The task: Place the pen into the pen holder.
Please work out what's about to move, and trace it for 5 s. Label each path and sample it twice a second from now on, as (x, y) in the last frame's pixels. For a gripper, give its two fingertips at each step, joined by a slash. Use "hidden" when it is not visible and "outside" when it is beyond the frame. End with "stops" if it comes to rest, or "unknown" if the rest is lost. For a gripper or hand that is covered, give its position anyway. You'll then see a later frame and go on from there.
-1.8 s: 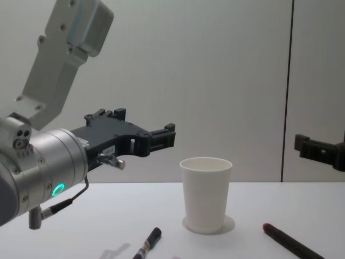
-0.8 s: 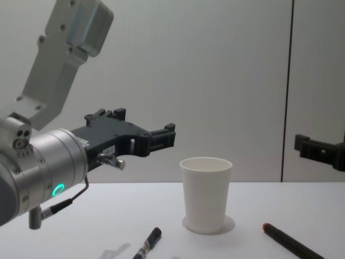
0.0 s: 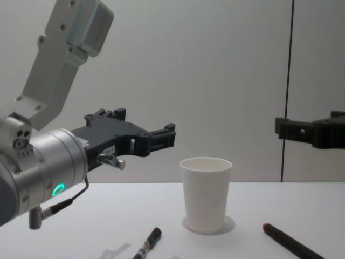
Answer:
right gripper: (279, 125)/(335, 118) (300, 135)/(344, 131) (301, 153)/(344, 149) (299, 172)/(344, 169) (297, 193)/(344, 191) (294, 218)/(344, 216) (288, 241)/(342, 240) (285, 250)/(336, 250) (286, 242)/(336, 242) (285, 233)/(333, 234) (275, 229)/(321, 230)

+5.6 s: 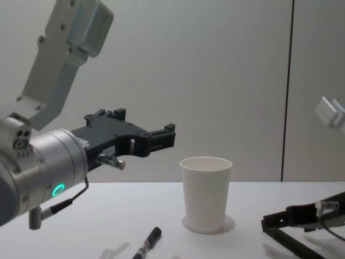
black marker with red ends: (298, 248) (298, 248) (294, 249) (289, 251) (289, 249) (293, 233) (293, 203) (286, 172) (273, 141) (260, 110) (252, 84)
right gripper: (264, 225)/(308, 225) (259, 230)/(301, 230) (259, 233)/(287, 232) (261, 235)/(271, 233) (260, 232)/(269, 230) (261, 212)/(271, 210) (261, 181)/(271, 178) (256, 149)/(267, 146) (244, 117)/(255, 112) (233, 86)/(245, 80) (231, 61)/(242, 52)

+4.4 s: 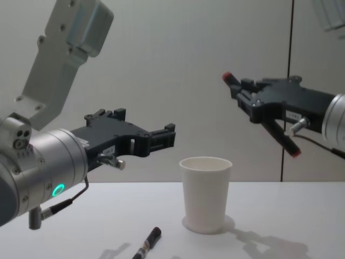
black marker with red ends: (261, 115) (253, 89) (256, 79) (253, 81) (242, 88) (236, 94) (229, 104) (218, 113) (209, 118) (204, 119) (203, 121)
right gripper: (234, 91)/(245, 85) (231, 66)/(243, 58) (240, 55)/(251, 47) (240, 57)/(251, 49) (229, 64)/(240, 57) (222, 70)/(232, 64) (214, 80)/(223, 75) (202, 90)/(212, 85) (193, 94)/(203, 89) (188, 96)/(197, 91) (187, 98)/(196, 93)

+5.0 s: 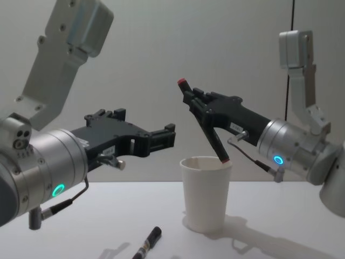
black marker with red ends: (203, 121) (204, 121) (204, 125) (201, 145) (198, 165) (199, 176) (207, 175) (215, 179) (218, 181) stops
right gripper: (187, 98)/(196, 93) (187, 98)/(197, 93) (187, 99)/(197, 94) (186, 105)/(199, 99) (185, 110)/(200, 104) (183, 113)/(203, 106) (179, 112)/(207, 103) (179, 105)/(212, 94) (188, 91)/(223, 81) (202, 80)/(241, 71) (218, 78)/(263, 70)

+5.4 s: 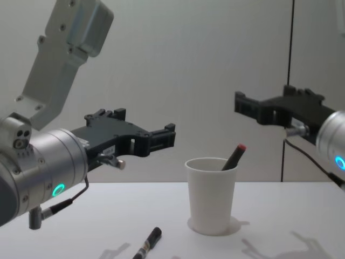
left gripper: (121, 113)/(171, 129) (121, 113)/(171, 129) (121, 113)/(171, 129) (121, 113)/(171, 129) (121, 115)/(171, 131) (119, 129)/(166, 147) (110, 154)/(156, 170) (104, 174)/(150, 187) (107, 186)/(152, 197) (113, 201)/(157, 213) (117, 220)/(161, 231)
right gripper: (238, 99)/(288, 91) (259, 115)/(314, 108) (278, 129)/(338, 122) (289, 133)/(344, 127) (293, 135)/(344, 128) stops

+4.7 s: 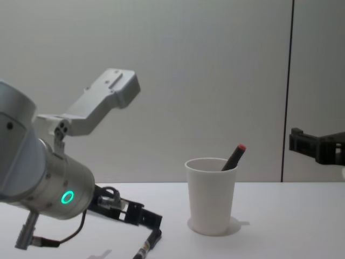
black pen with patterned barrel: (143, 251) (143, 251) (143, 251) (143, 251) (143, 251) (143, 251) (141, 252) (138, 250) (135, 234) (133, 217) (128, 169)
left gripper: (116, 209)/(160, 222) (118, 227)/(163, 237) (121, 244)/(166, 253) (123, 249)/(168, 258) (123, 246)/(167, 257) (131, 249)/(158, 256) (137, 253)/(147, 256) (135, 249)/(143, 253) (133, 232)/(141, 236) (131, 215)/(139, 218) (125, 170)/(133, 172)

